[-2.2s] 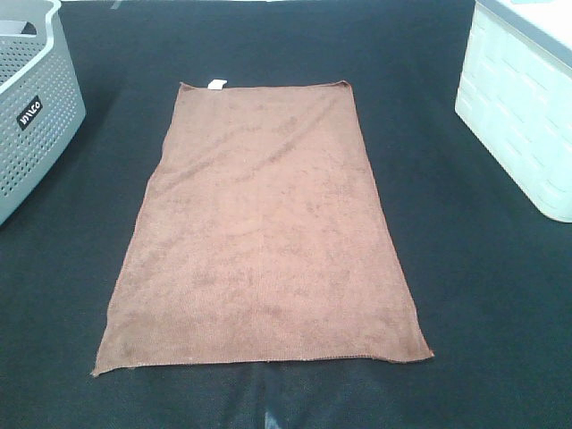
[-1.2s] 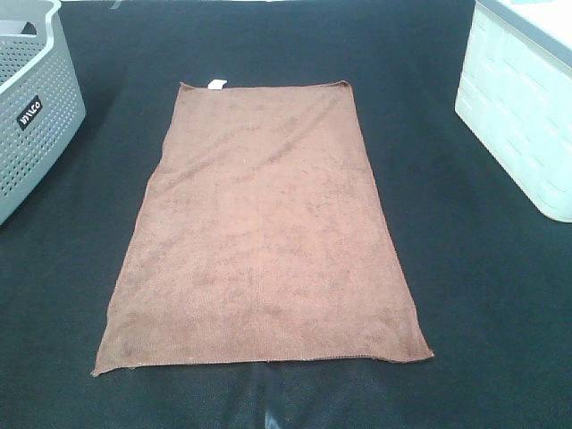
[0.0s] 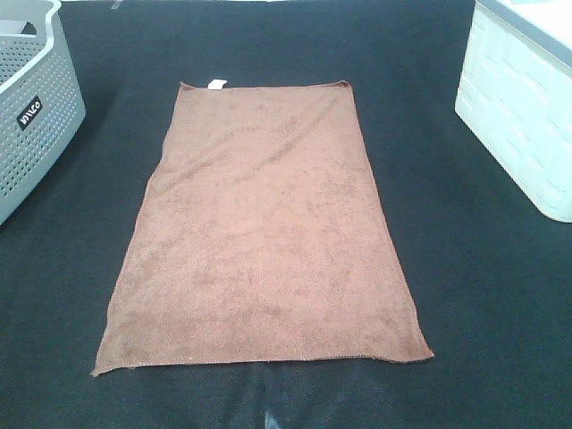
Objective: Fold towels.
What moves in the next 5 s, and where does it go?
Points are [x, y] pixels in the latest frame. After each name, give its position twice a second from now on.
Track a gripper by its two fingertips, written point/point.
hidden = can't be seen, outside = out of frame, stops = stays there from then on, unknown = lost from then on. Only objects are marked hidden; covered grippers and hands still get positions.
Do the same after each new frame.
left gripper: outside outside outside outside outside outside [67, 269]/[19, 297] [108, 298]/[64, 330] [124, 306]/[82, 331] [145, 301]/[116, 321] [149, 313]/[143, 318]
right gripper: outside outside outside outside outside outside [488, 261]/[551, 273] [418, 270]/[468, 293] [380, 292]/[430, 310] [380, 304]/[415, 317] [381, 308]/[388, 313]

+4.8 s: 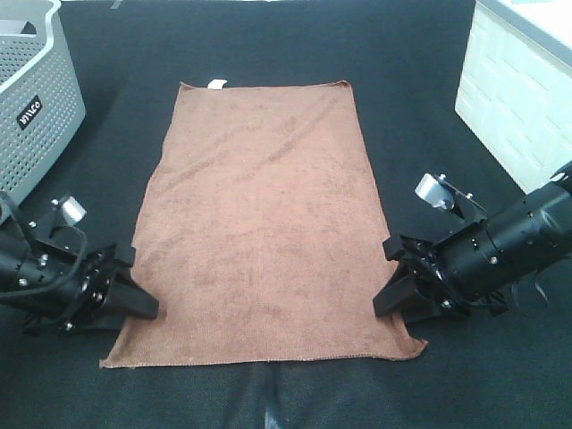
brown towel: [263, 238] [261, 238] [254, 256] [251, 283] [254, 220] [253, 197] [251, 174] [250, 152] [253, 157] stops
left gripper: [157, 309]/[150, 314] [136, 318]/[132, 324] [100, 344]/[96, 350] [82, 385]/[78, 393] [105, 265]/[102, 273] [124, 207]/[120, 214] [143, 149]/[139, 155] [161, 95]/[157, 100] [181, 98]/[164, 107] [191, 96]/[156, 108] [180, 116]/[140, 131]
right gripper: [375, 307]/[383, 312] [390, 310]/[395, 314] [410, 336]/[416, 342] [430, 382]/[436, 391] [403, 254]/[408, 260] [384, 198]/[389, 204] [365, 143]/[369, 148] [348, 91]/[352, 96] [348, 93]/[361, 99] [341, 104]/[372, 109] [344, 117]/[385, 125]

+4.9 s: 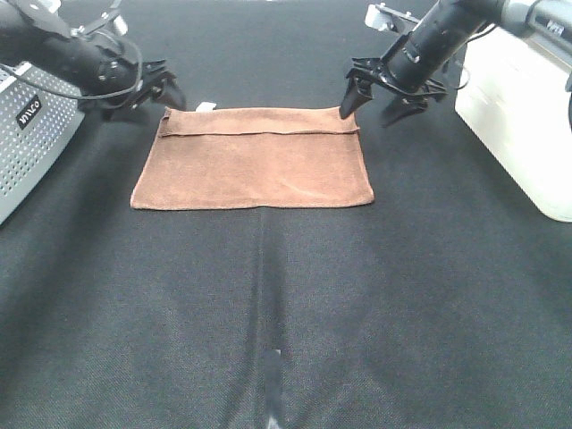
brown towel: [255, 160] [255, 160] [255, 160] [255, 160] [255, 160] [256, 160] [257, 174] [255, 194] [251, 186] [247, 165] [251, 168]
left gripper: [182, 106]/[142, 121] [172, 140]/[132, 160] [146, 162]/[99, 181] [146, 160]/[99, 181] [154, 176]/[125, 188] [162, 192]/[153, 197] [150, 205]/[144, 206] [132, 219]/[126, 220] [127, 183]/[122, 185] [138, 139]/[132, 143] [155, 141]/[134, 150]
right gripper: [343, 116]/[384, 123] [346, 121]/[389, 133] [357, 161]/[400, 173] [351, 179]/[395, 191] [349, 184]/[376, 191] [347, 189]/[356, 191] [359, 204]/[364, 205] [369, 224]/[375, 225] [365, 198]/[371, 200] [351, 156]/[356, 157] [347, 158]/[362, 157]

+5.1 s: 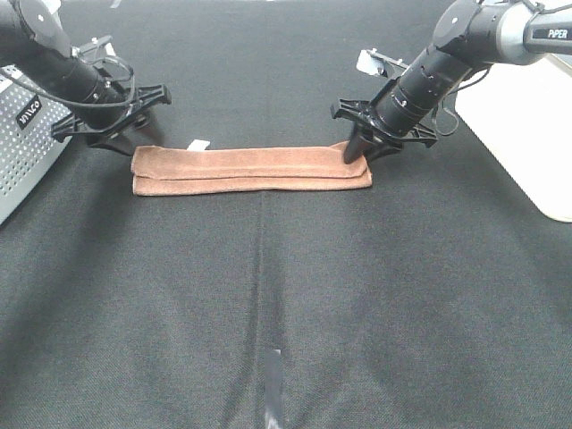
brown towel: [252, 170] [252, 170] [252, 170] [248, 170] [246, 169] [255, 166] [264, 162] stops
left gripper: [161, 142]/[134, 154] [163, 145]/[114, 159] [174, 157]/[125, 170] [170, 162]/[141, 168] [175, 154]/[162, 160] [231, 138]/[201, 152] [288, 122]/[241, 144] [273, 88]/[216, 112] [189, 47]/[132, 70] [175, 40]/[118, 64] [173, 46]/[116, 71]
right gripper: [347, 160]/[365, 158] [335, 150]/[384, 159] [336, 151]/[386, 160] [336, 152]/[387, 162] [337, 154]/[388, 164] [337, 157]/[389, 166] [338, 160]/[389, 169] [316, 135]/[364, 154] [266, 92]/[307, 128] [231, 107]/[275, 139] [284, 132]/[330, 159]

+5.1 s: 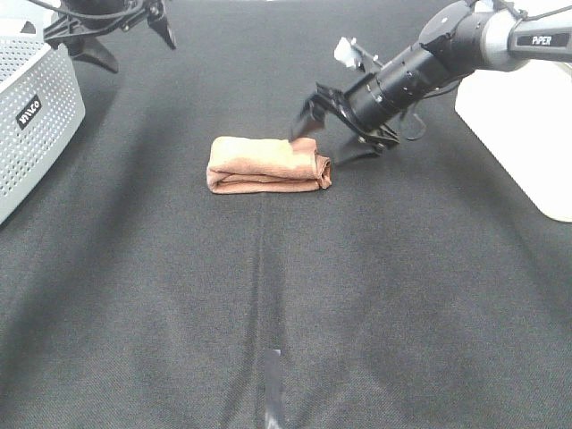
left gripper: [173, 47]/[116, 72] [153, 11]/[91, 25] outside outside outside outside outside outside outside outside outside
right gripper: [292, 136]/[338, 162] [319, 113]/[371, 128] [376, 59]/[442, 65] outside outside outside outside outside outside outside outside

